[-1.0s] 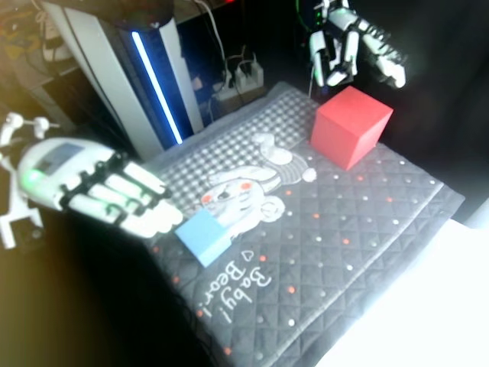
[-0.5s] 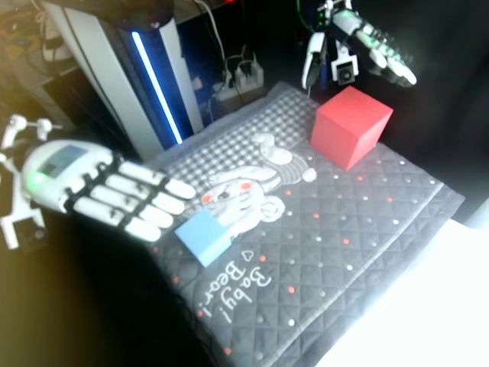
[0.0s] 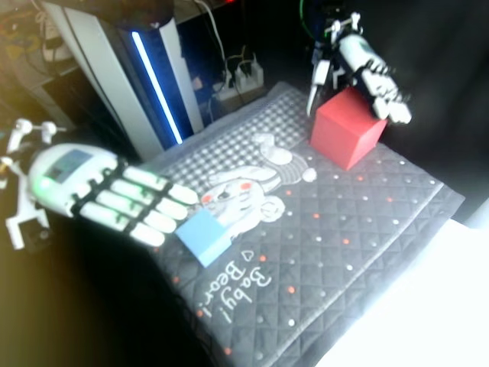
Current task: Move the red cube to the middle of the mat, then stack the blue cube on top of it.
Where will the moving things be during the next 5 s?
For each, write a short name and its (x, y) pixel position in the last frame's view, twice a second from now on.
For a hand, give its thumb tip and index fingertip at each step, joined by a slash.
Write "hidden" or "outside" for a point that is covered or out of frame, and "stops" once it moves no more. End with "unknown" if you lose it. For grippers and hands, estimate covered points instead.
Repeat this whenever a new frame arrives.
red cube: (351, 127) (348, 125) (336, 118) (304, 137) (285, 162) (277, 167) stops
light blue cube: (204, 237) (204, 237) (204, 237) (204, 237) (204, 237) (204, 237) (204, 237) (204, 237) hidden (256, 135) (263, 120)
left robot hand: (143, 197)/(198, 200) (143, 199)/(196, 203) (145, 200)/(197, 204) (145, 201)/(198, 205) (143, 201)/(195, 209) (145, 199)/(200, 208) (164, 210)/(226, 221) (182, 220)/(237, 232) (189, 199)/(243, 191) (225, 149)/(289, 113) (235, 135)/(290, 107)
right robot hand: (309, 115)/(384, 118) (313, 123)/(361, 137) (299, 97)/(340, 109) (267, 105)/(299, 130) (251, 134)/(287, 175) (246, 111)/(309, 141) (289, 80)/(378, 72) (306, 72)/(405, 61) (312, 73)/(414, 63) (323, 74)/(422, 68) (332, 75)/(429, 66)

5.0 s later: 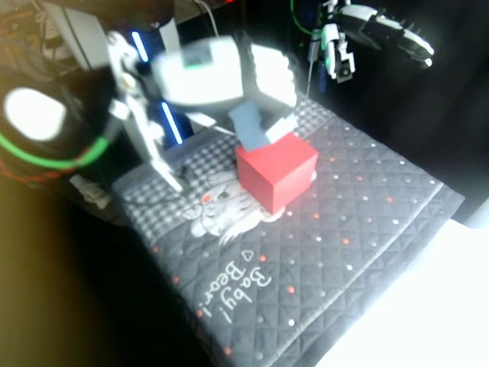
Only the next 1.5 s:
light blue cube: (263, 120) (269, 136) (272, 148) (273, 151)
left robot hand: (235, 135)/(290, 107) (240, 135)/(301, 131) (241, 135)/(324, 105) (226, 119)/(318, 76)
right robot hand: (332, 75)/(429, 66) (333, 80)/(419, 76) stops

